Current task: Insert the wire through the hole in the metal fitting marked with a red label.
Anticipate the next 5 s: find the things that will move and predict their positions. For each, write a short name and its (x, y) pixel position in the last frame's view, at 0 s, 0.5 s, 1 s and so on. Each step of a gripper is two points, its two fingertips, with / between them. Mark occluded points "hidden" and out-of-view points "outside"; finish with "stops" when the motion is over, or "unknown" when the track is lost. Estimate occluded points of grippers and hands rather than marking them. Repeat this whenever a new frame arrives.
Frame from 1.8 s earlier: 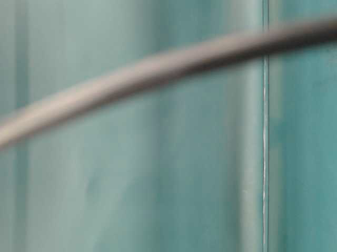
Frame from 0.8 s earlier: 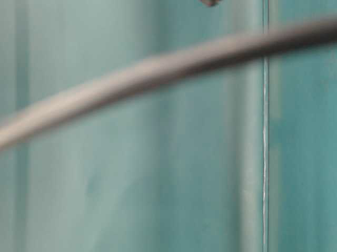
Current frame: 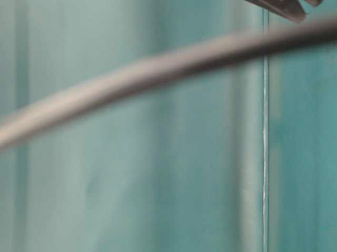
thin white wire: hidden hidden hidden hidden hidden hidden (336, 46) (317, 44) (293, 40) (312, 32) (331, 24)
right gripper: (301, 19)/(317, 4) (324, 30)/(336, 12) outside outside outside outside (331, 28)/(335, 22) (310, 24)/(315, 17) (282, 17)/(288, 9) outside outside

